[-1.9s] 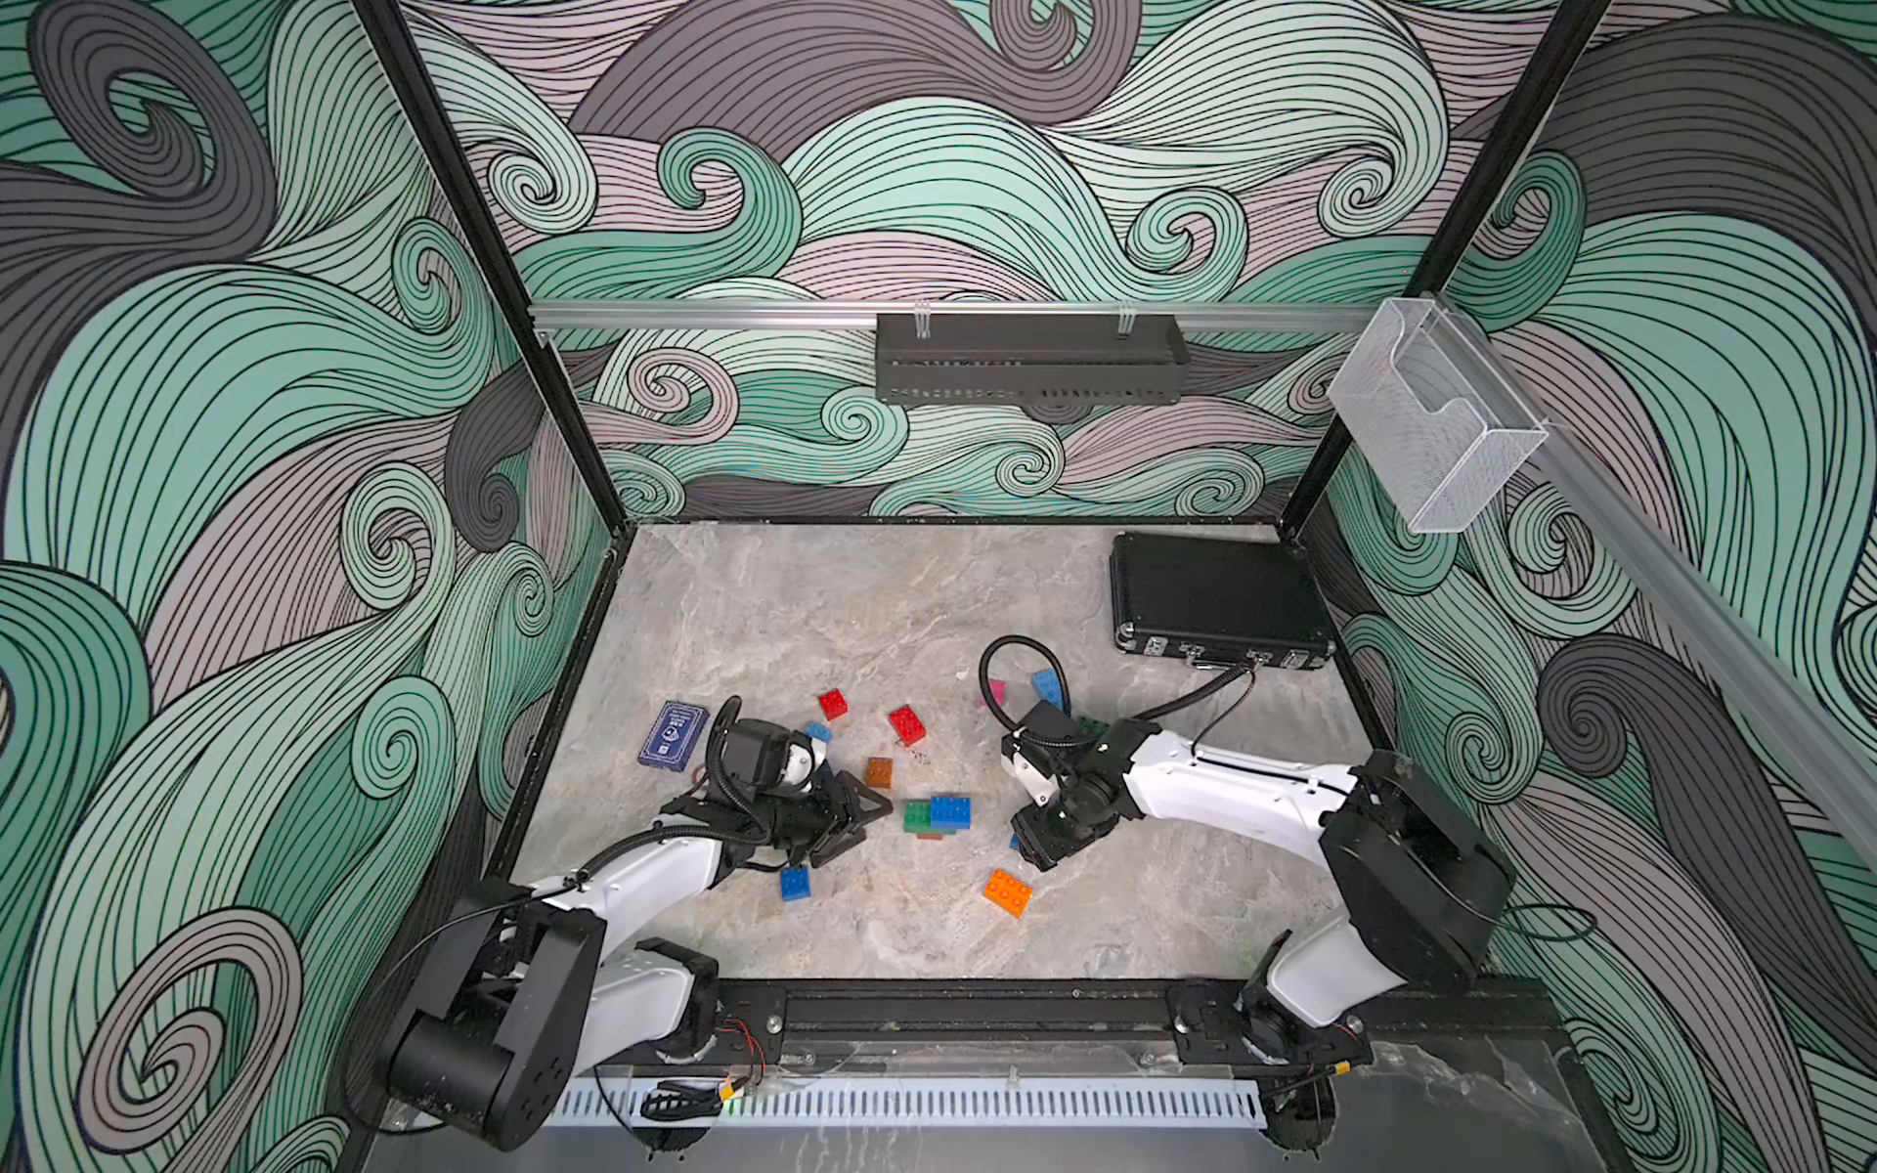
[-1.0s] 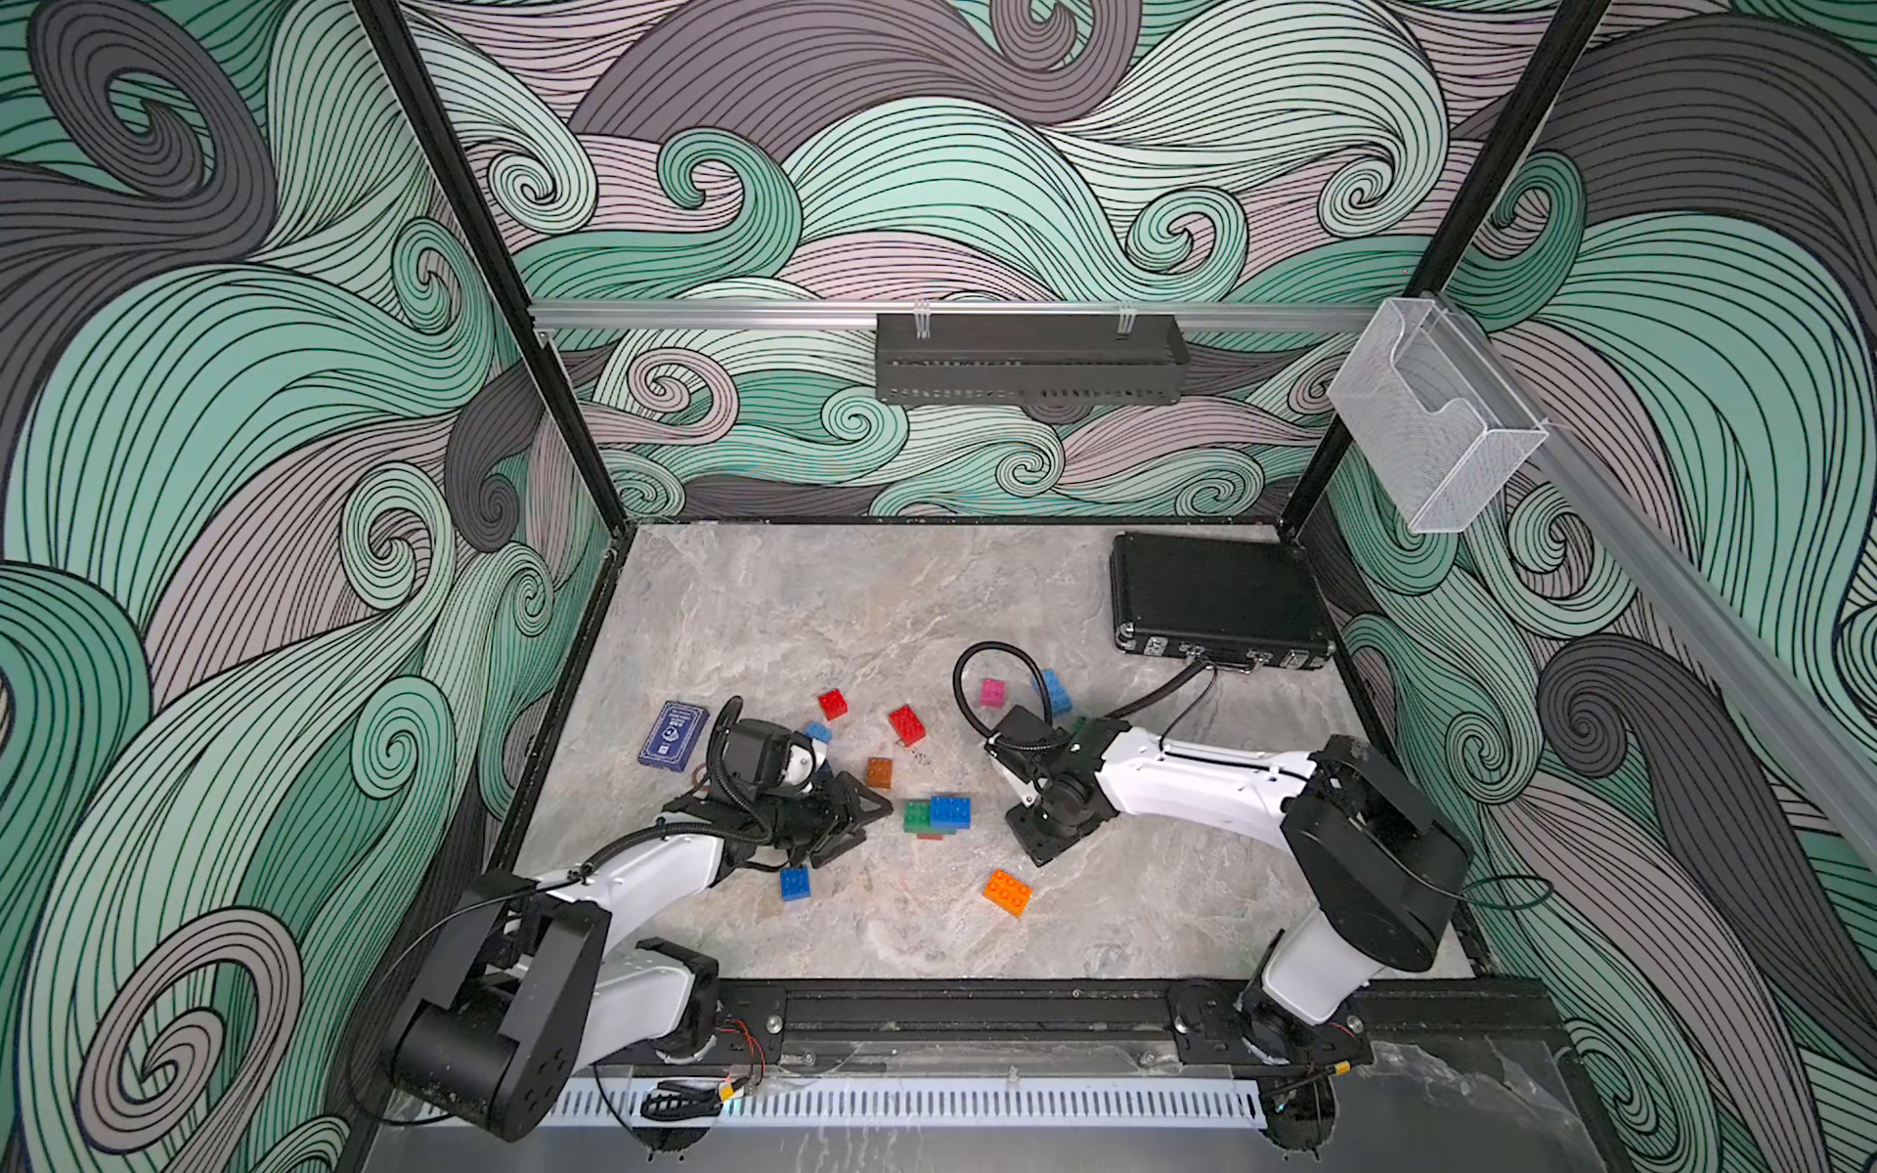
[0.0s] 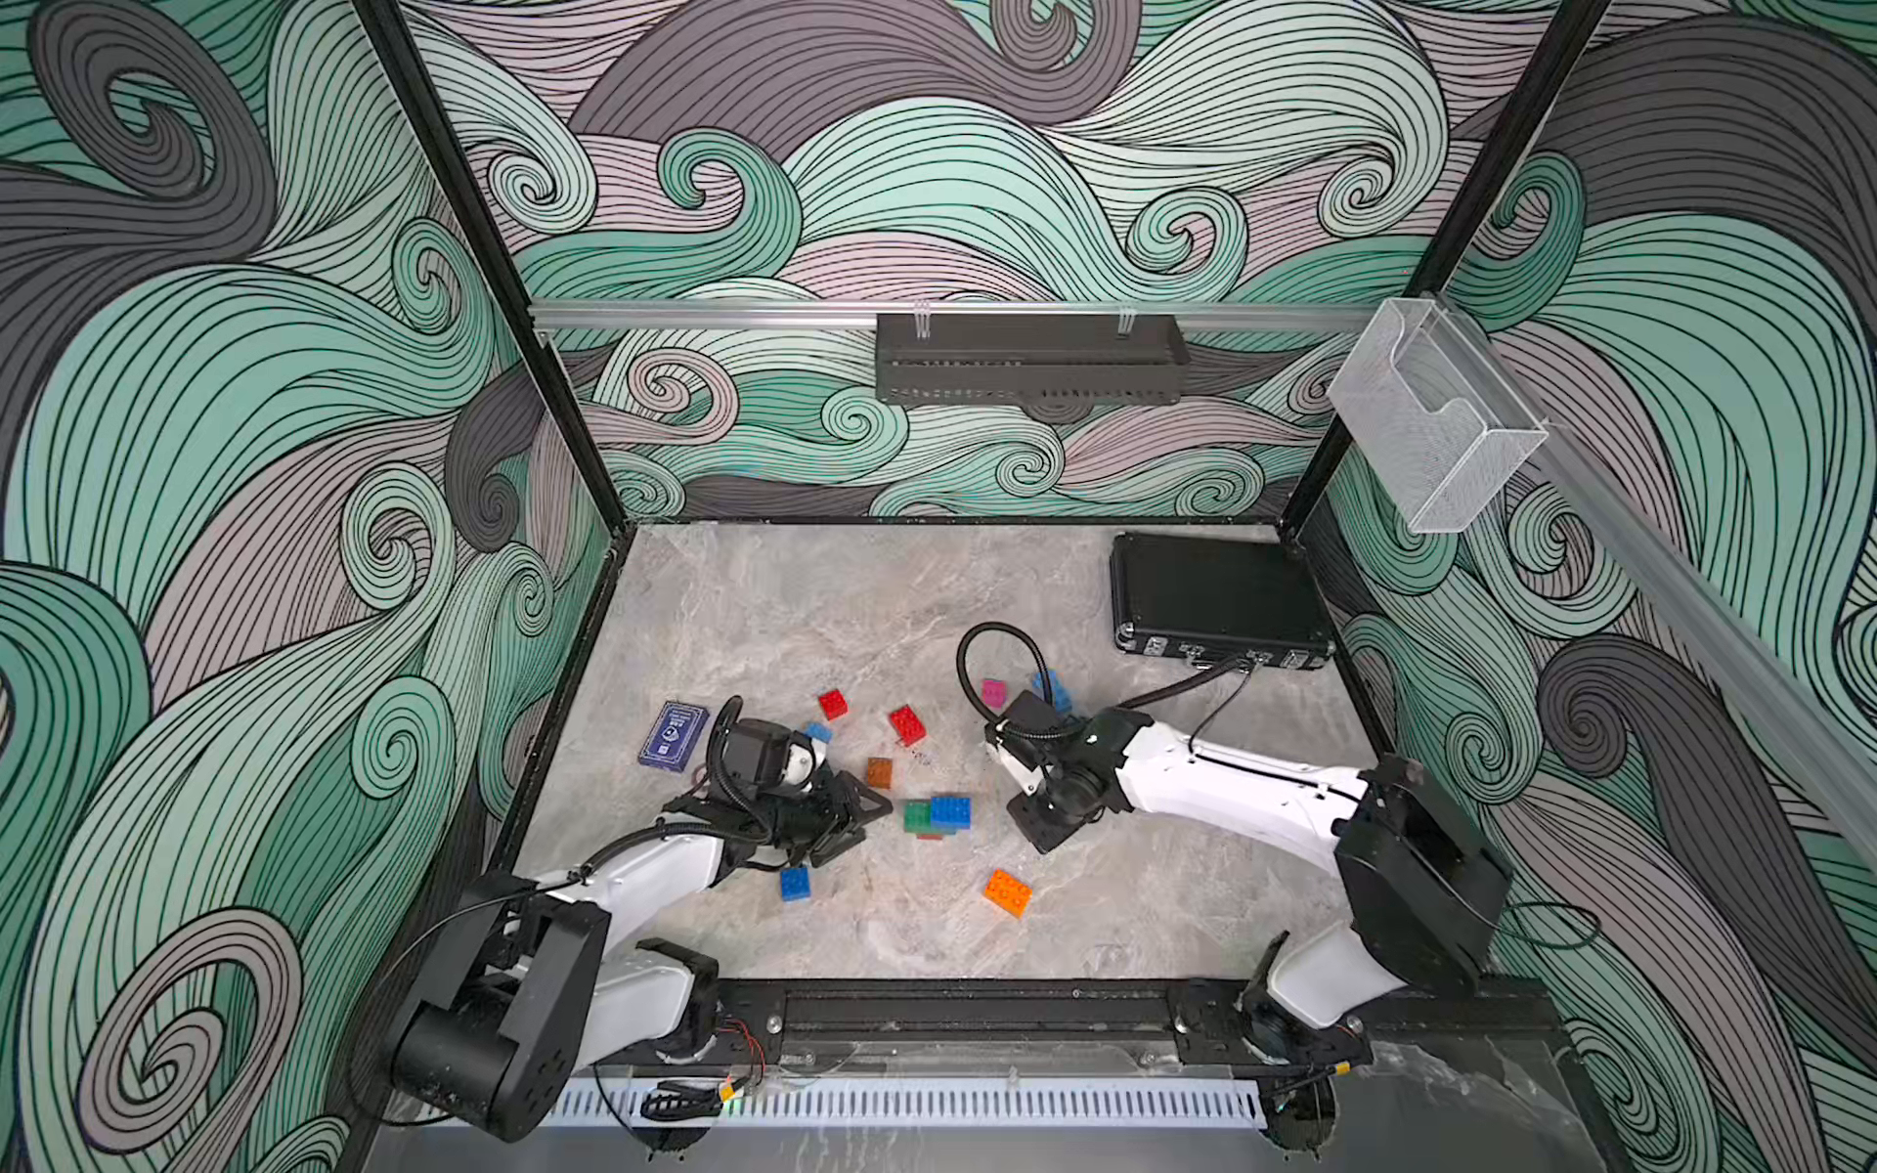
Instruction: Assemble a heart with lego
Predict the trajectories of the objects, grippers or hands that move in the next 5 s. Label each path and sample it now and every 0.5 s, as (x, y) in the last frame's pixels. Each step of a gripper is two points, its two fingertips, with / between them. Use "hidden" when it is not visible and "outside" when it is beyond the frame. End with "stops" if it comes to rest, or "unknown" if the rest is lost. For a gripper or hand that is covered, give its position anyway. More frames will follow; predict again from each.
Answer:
robot's left gripper: (866, 833)/(890, 808) (852, 826)/(876, 798) (830, 836)/(853, 805) stops
robot's right gripper: (1029, 829)/(1047, 815) (967, 765)/(978, 745) (913, 802)/(917, 779) (910, 814)/(914, 791) (912, 815)/(915, 791) (915, 819)/(918, 795) (923, 821)/(927, 797) stops

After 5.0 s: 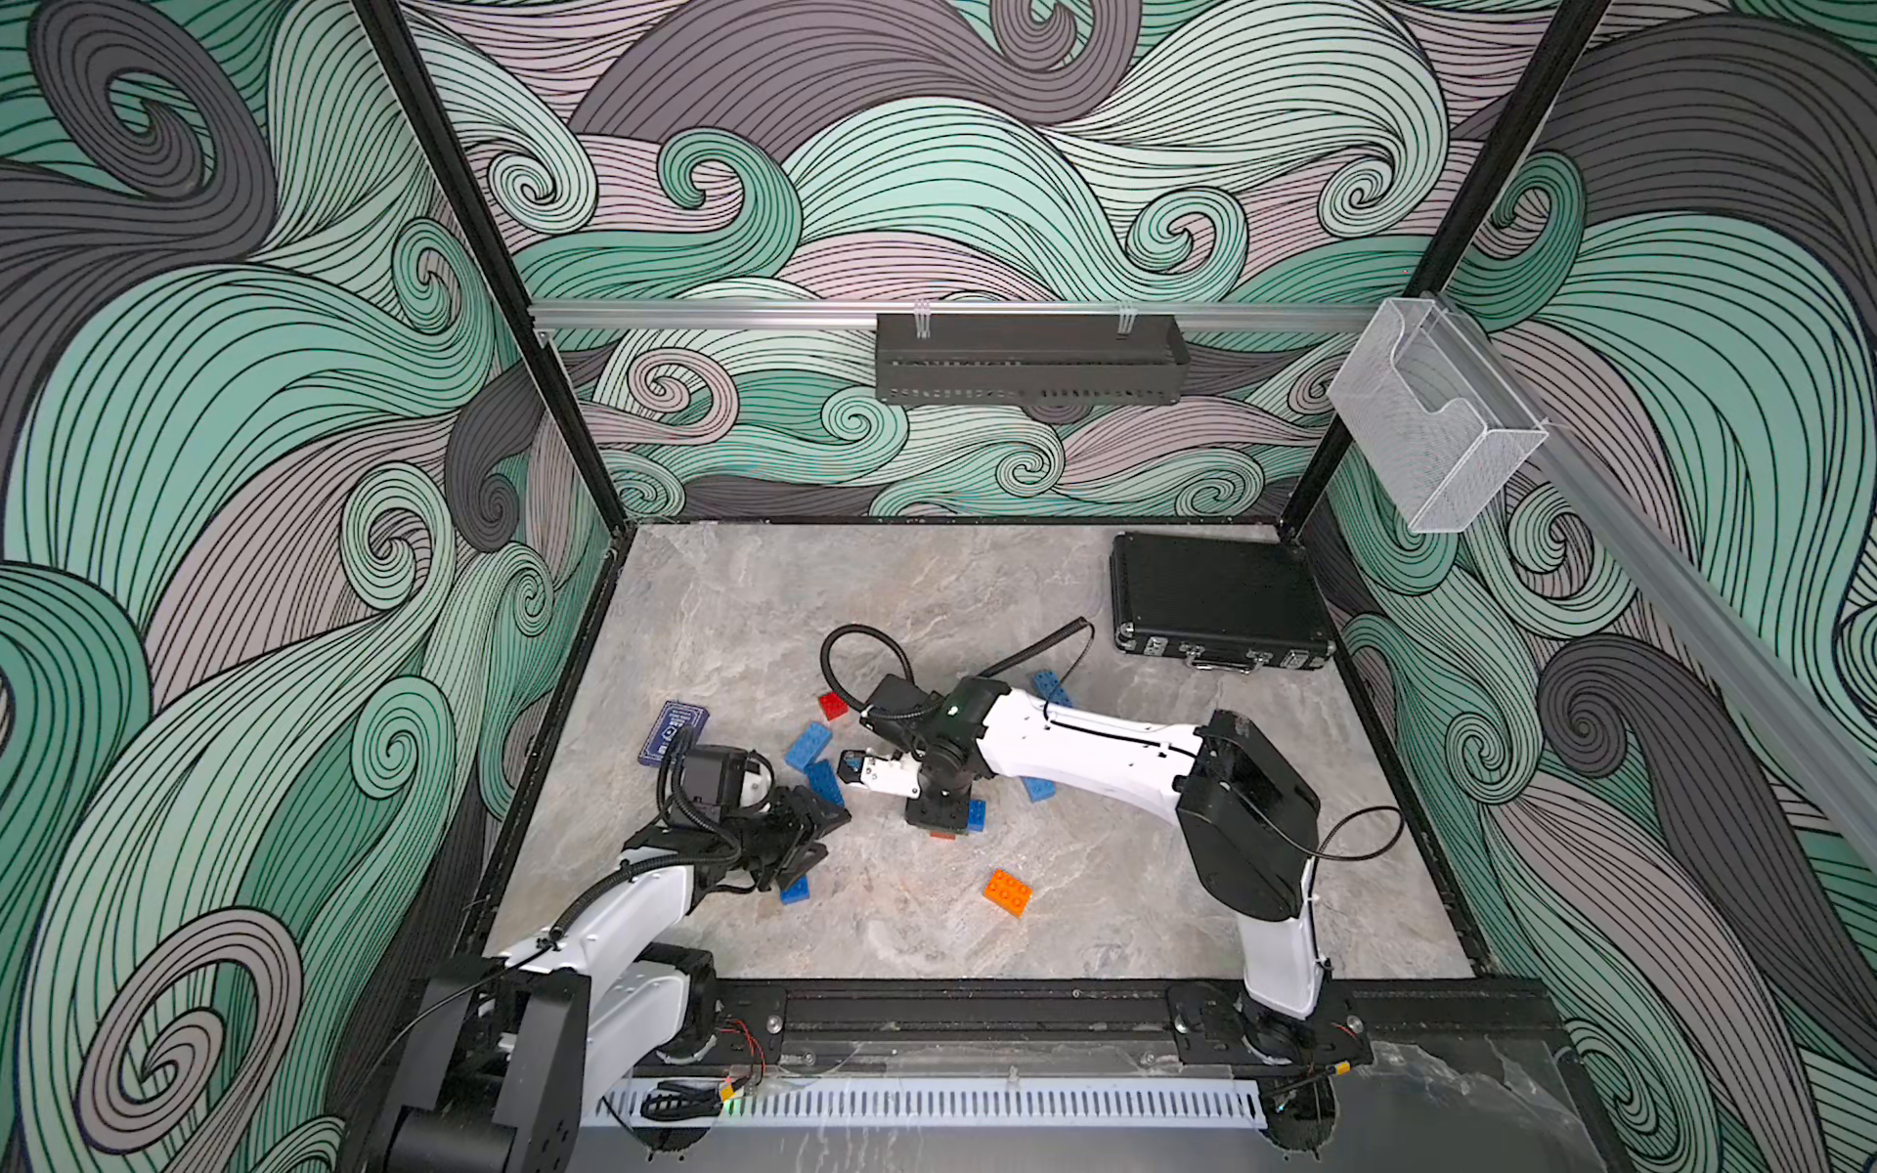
light blue lego brick: (1032, 777) (1032, 777) (1032, 777) (1032, 777) (1032, 777) (1032, 777) (1032, 777) (1032, 777) (1032, 777) (1023, 781) (993, 812)
robot's left gripper: (826, 849)/(847, 816) (826, 842)/(847, 811) (824, 840)/(845, 808) (833, 825)/(854, 793) (863, 810)/(887, 782) (877, 819)/(903, 794) (877, 819)/(904, 794) (877, 818)/(904, 794) (882, 826)/(909, 802) (895, 829)/(923, 807) (902, 827)/(926, 810)
robot's right gripper: (931, 819)/(935, 796) (919, 816)/(923, 793) (916, 833)/(923, 798) (918, 820)/(931, 775) (972, 795)/(999, 762) (1006, 765)/(1041, 744) (1011, 767)/(1040, 751) (1016, 767)/(1040, 755) (1010, 764)/(1028, 752) (1003, 768)/(1017, 754) (968, 803)/(976, 783)

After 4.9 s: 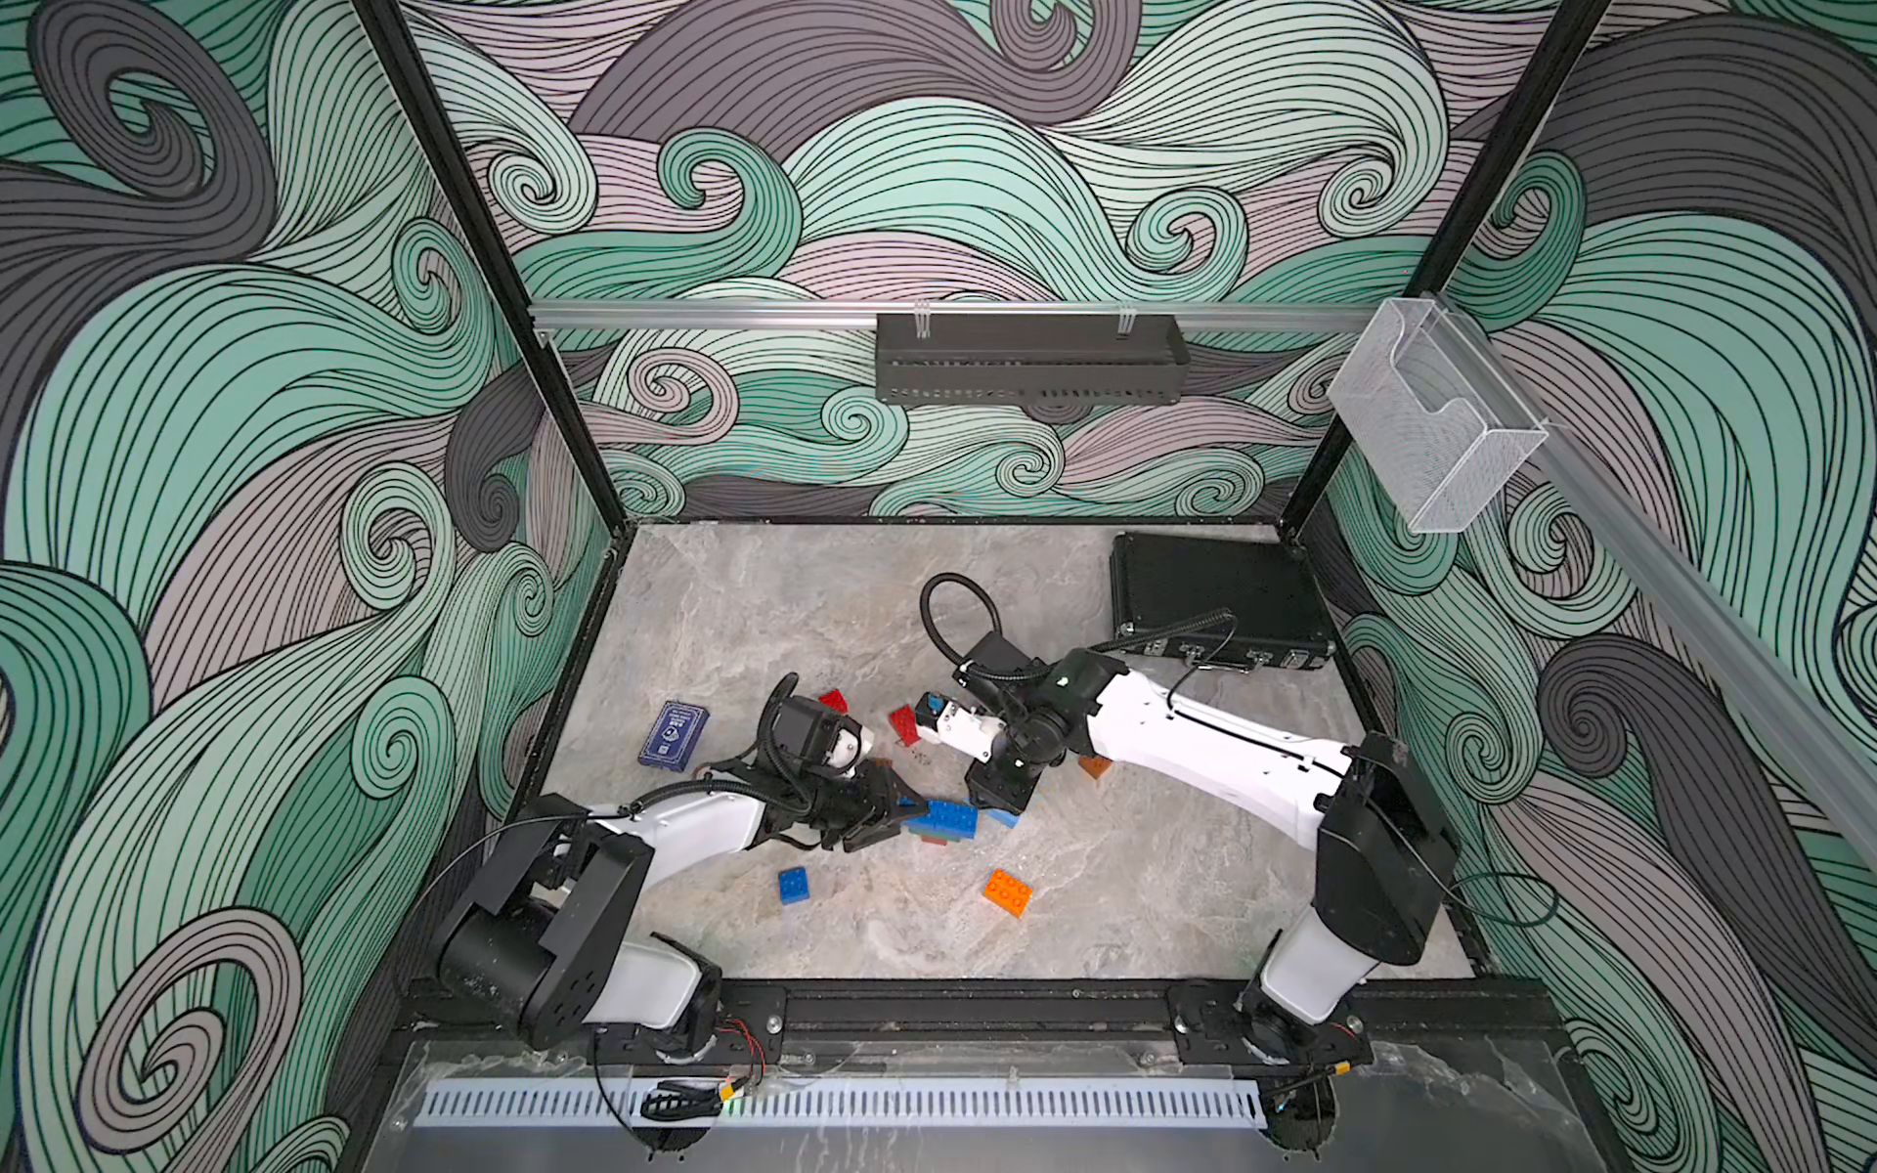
robot's left gripper: (901, 829)/(926, 810) (903, 826)/(926, 810) (905, 825)/(928, 809) (908, 822)/(929, 808) (908, 822)/(929, 808) (908, 823)/(929, 809) (907, 824)/(928, 809) (898, 832)/(921, 815) (877, 847)/(902, 827) (862, 853)/(888, 830) (861, 842)/(888, 819)
robot's right gripper: (976, 800)/(986, 781) (958, 818)/(964, 797) (953, 819)/(959, 798) (954, 820)/(959, 798) (951, 818)/(956, 796) (952, 823)/(956, 801) (954, 825)/(960, 803) (951, 824)/(957, 801) (950, 822)/(956, 799) (962, 849)/(973, 807) (972, 788)/(998, 747)

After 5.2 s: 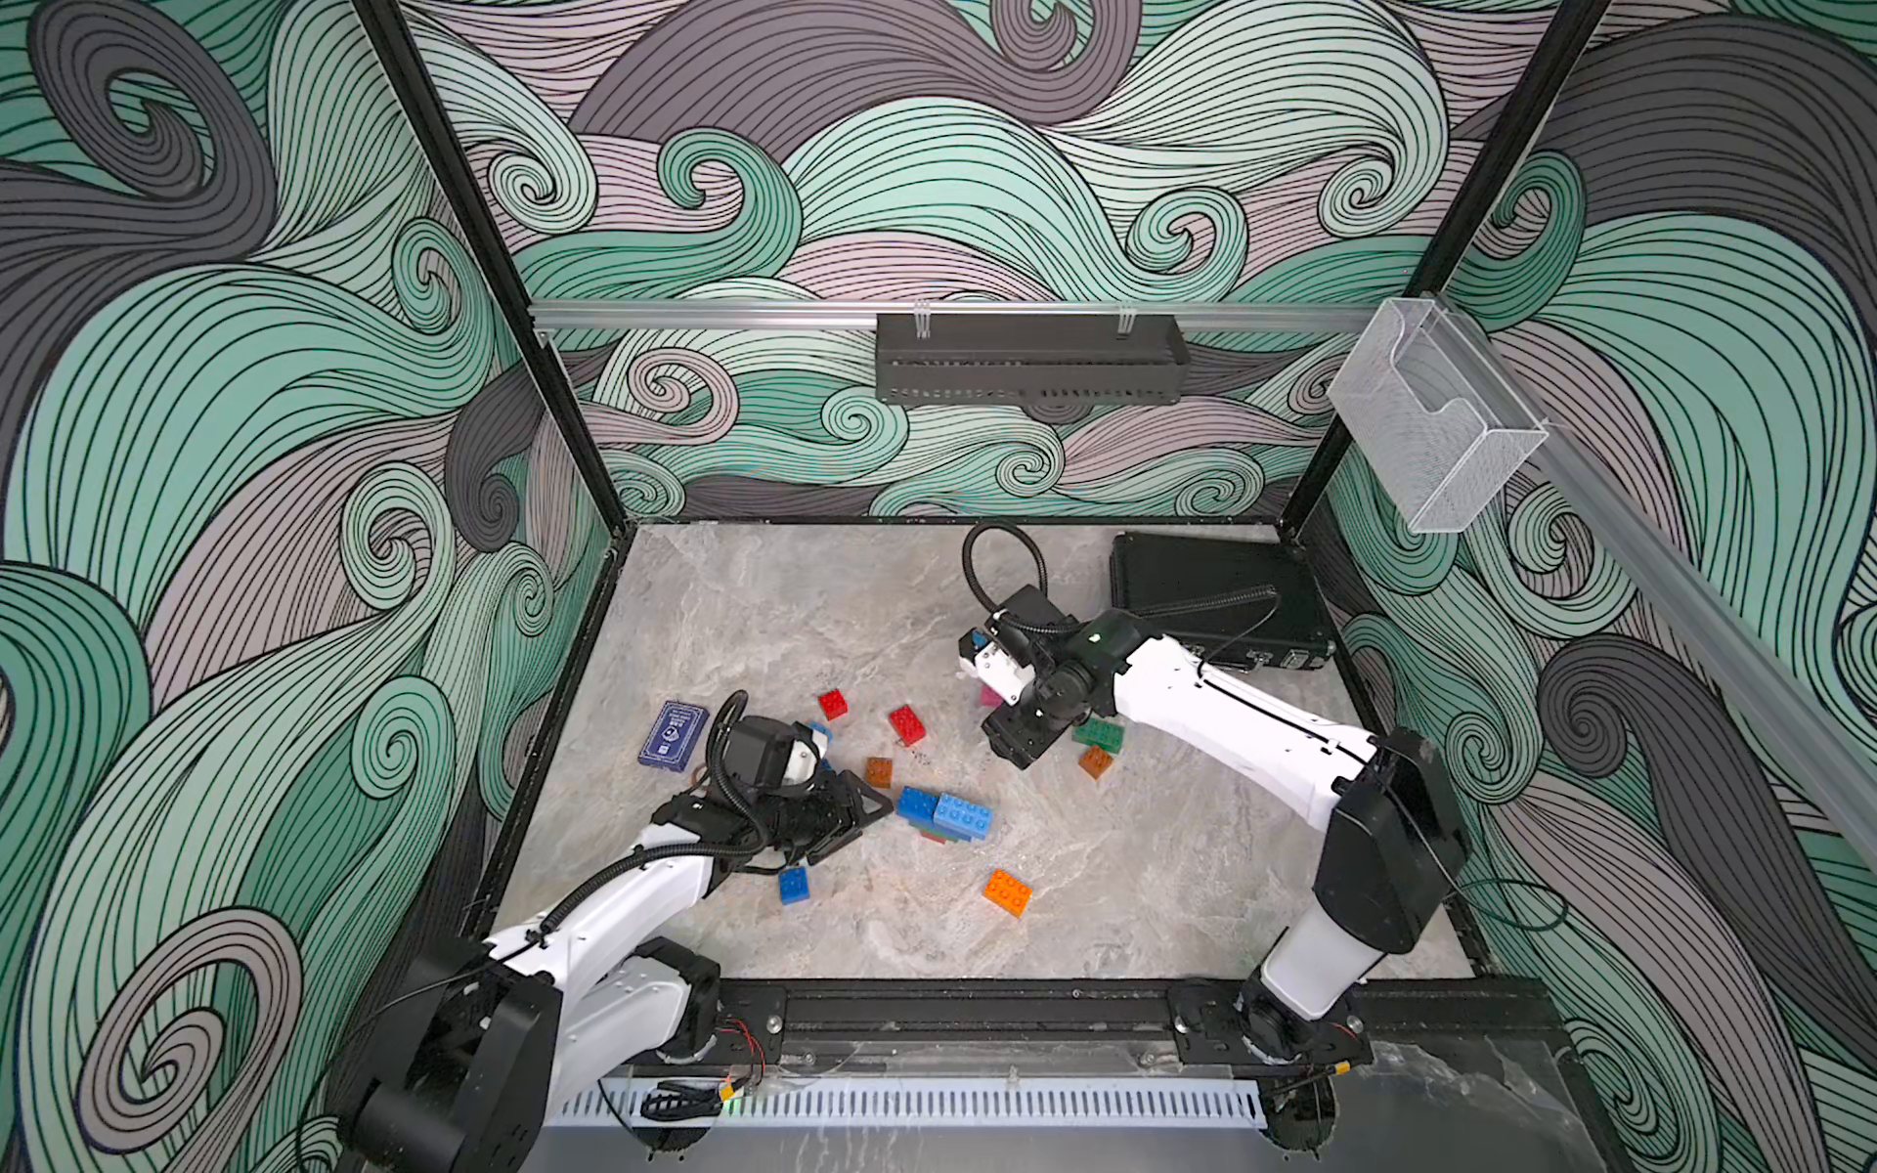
light blue lego brick: hidden hidden (1050, 692) (1050, 692) hidden hidden (922, 764) (918, 791) stops
robot's right gripper: (997, 750)/(1030, 718) (1030, 707)/(1063, 689) (1039, 700)/(1066, 686) (1042, 705)/(1064, 694) (1045, 703)/(1062, 695) (975, 719)/(991, 704) (915, 786)/(927, 766) (917, 799)/(927, 778) stops

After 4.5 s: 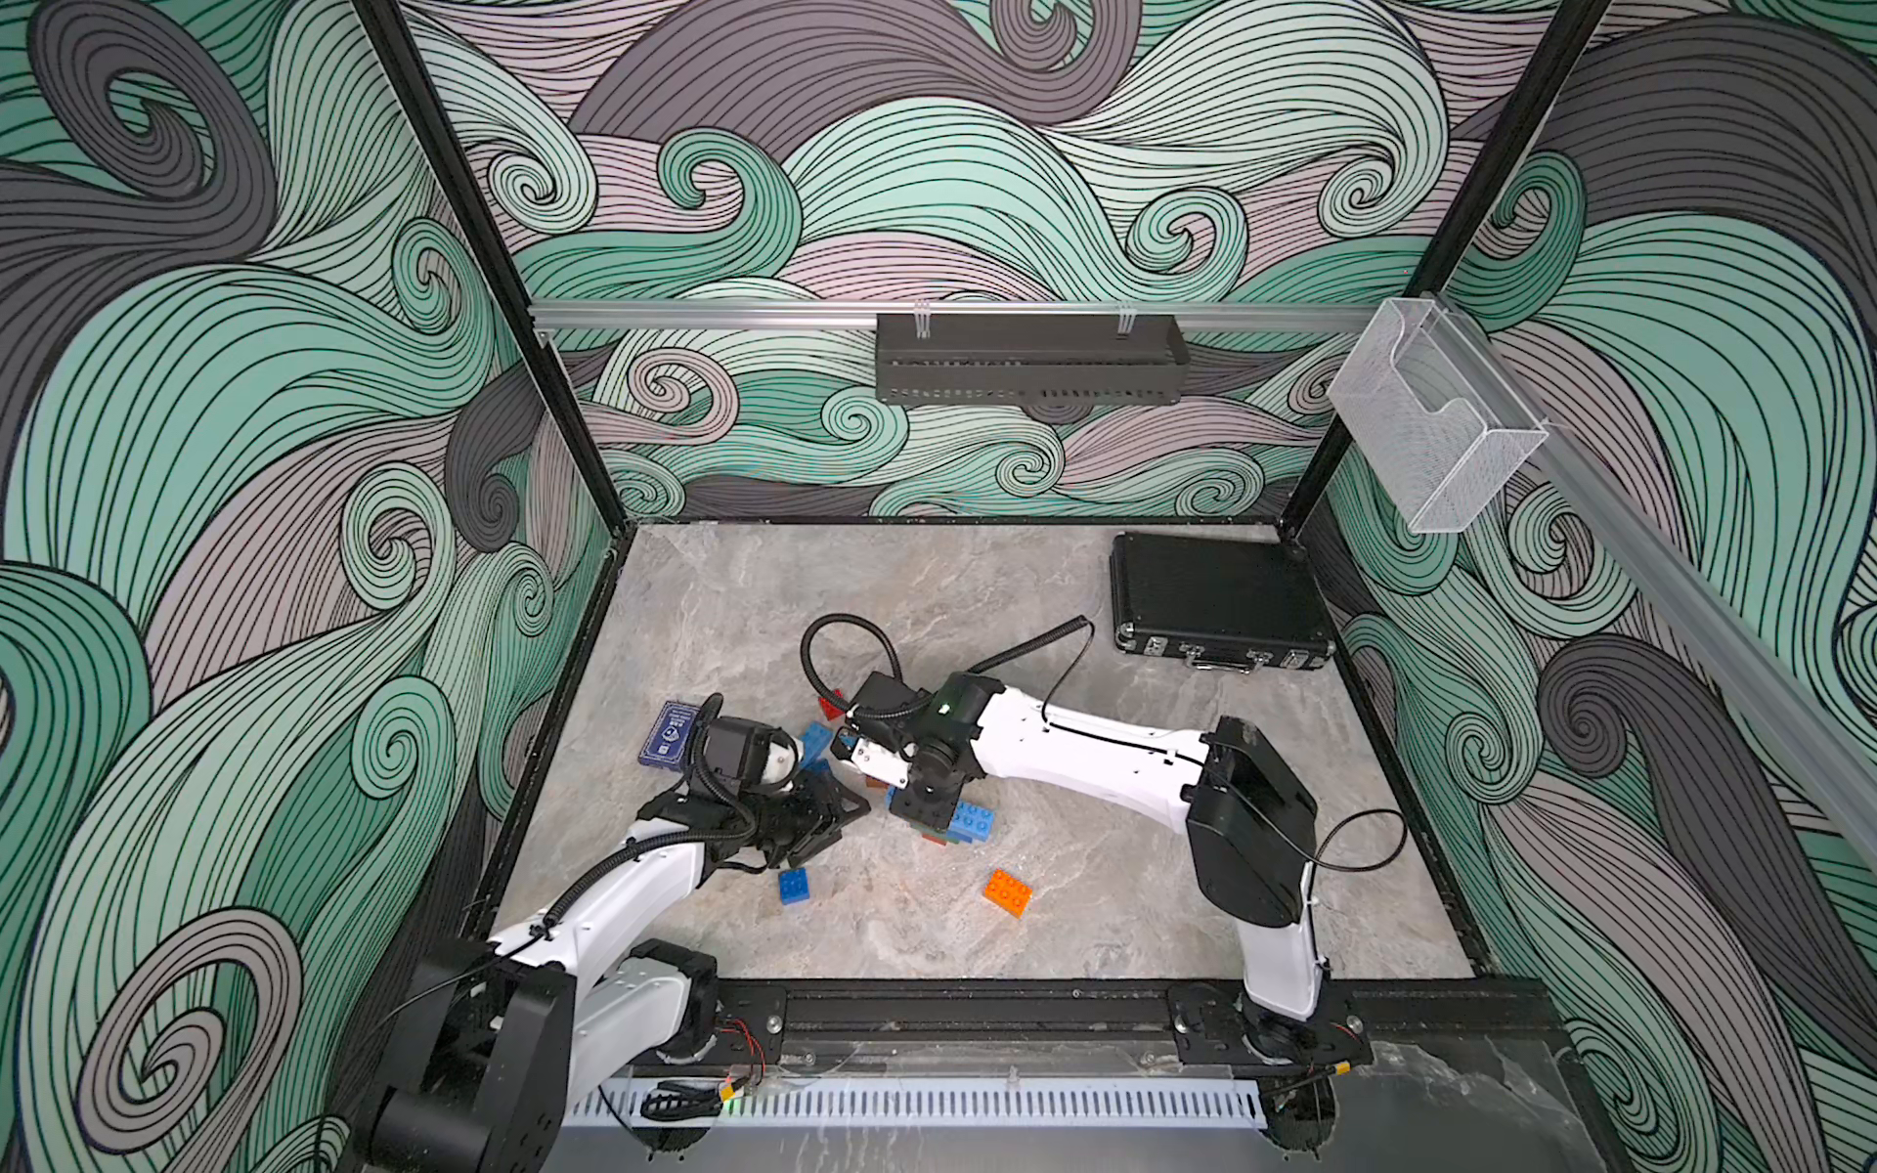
robot's right gripper: (919, 813)/(927, 791) (923, 813)/(930, 790) (925, 817)/(934, 788) (921, 807)/(937, 766) (964, 725)/(992, 696) (957, 686)/(987, 662) (973, 710)/(999, 690) (980, 714)/(1003, 698) (982, 711)/(1002, 697) (981, 706)/(998, 694) (984, 693)/(1000, 682)

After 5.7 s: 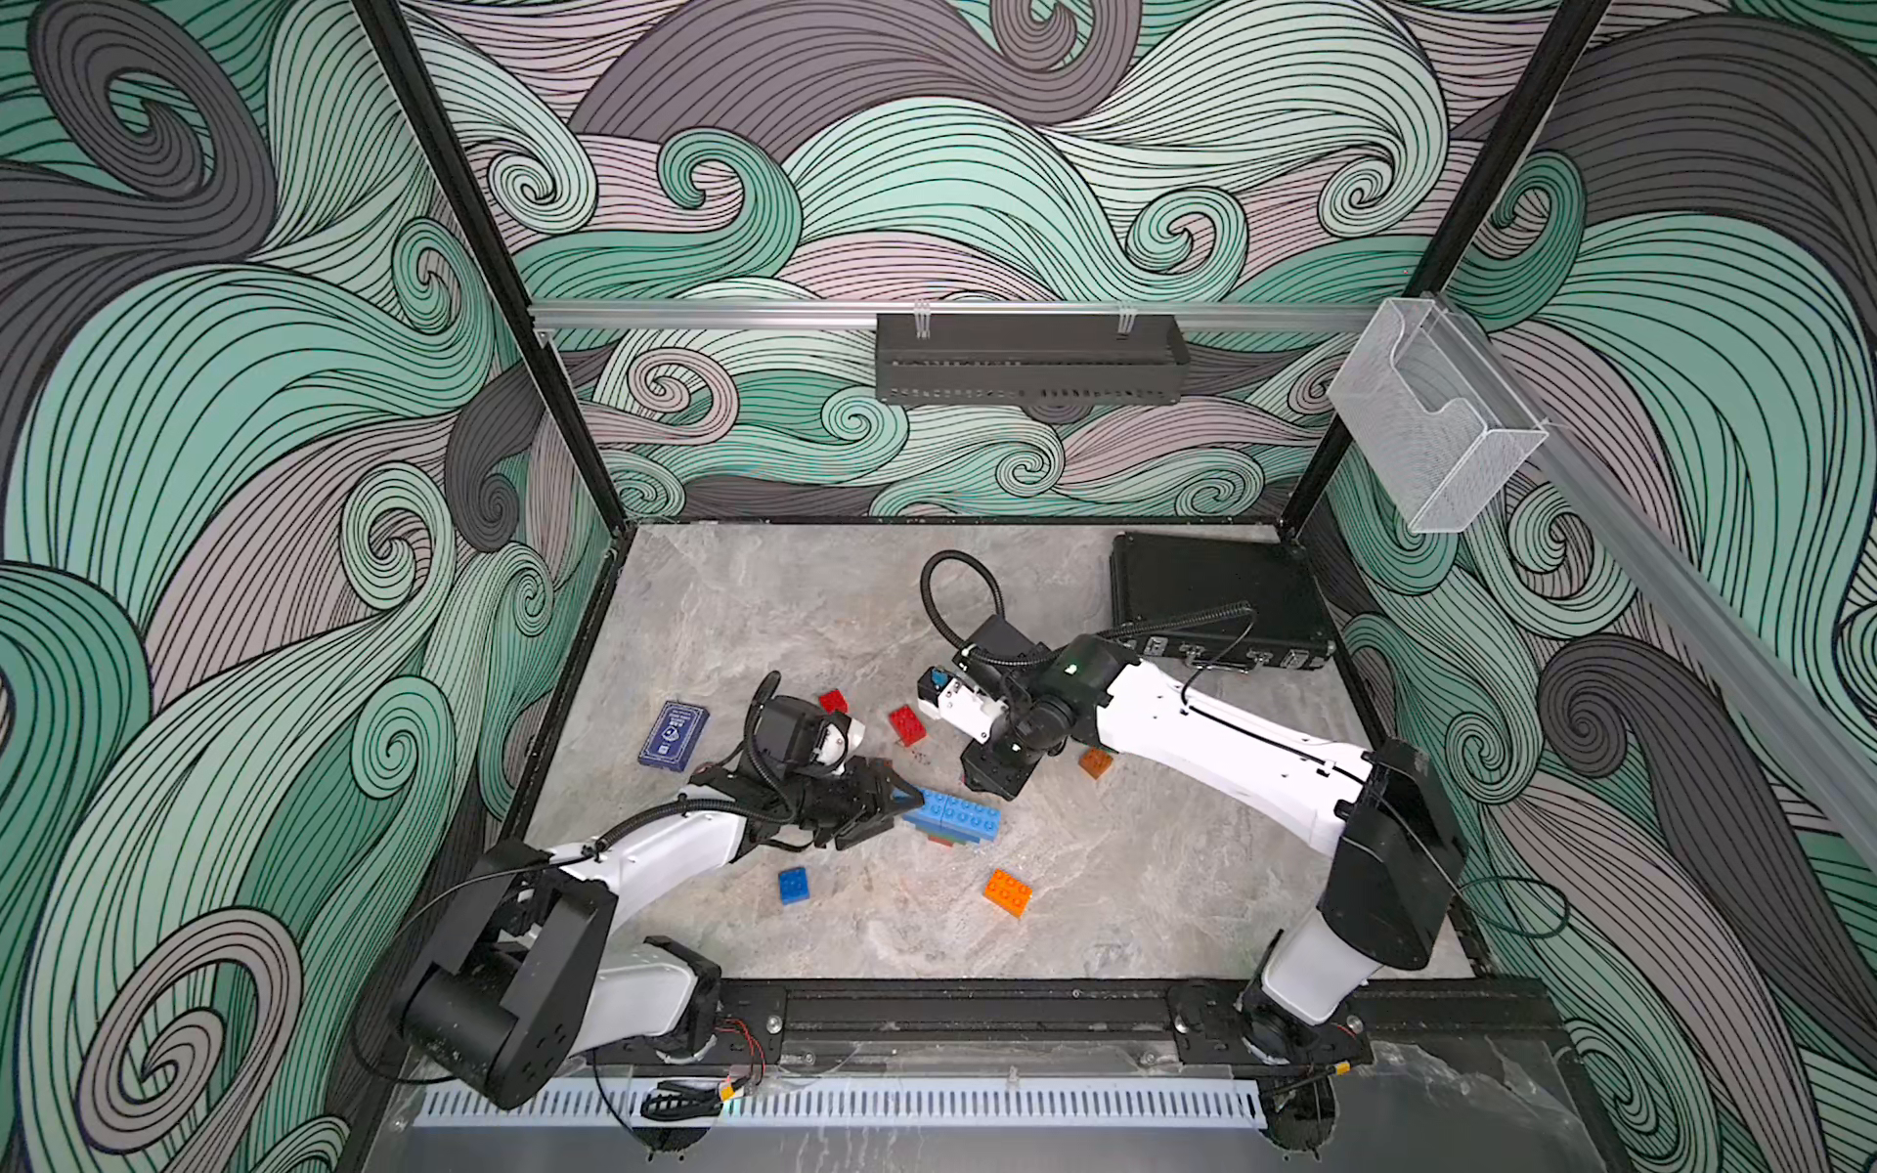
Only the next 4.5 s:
robot's right gripper: (972, 782)/(985, 764) (958, 806)/(970, 786) (958, 817)/(972, 799) (953, 816)/(967, 798) (952, 819)/(964, 799) (951, 821)/(962, 800) (950, 819)/(961, 799) (946, 826)/(962, 800) (945, 808)/(971, 770) (1051, 792)/(1090, 774)

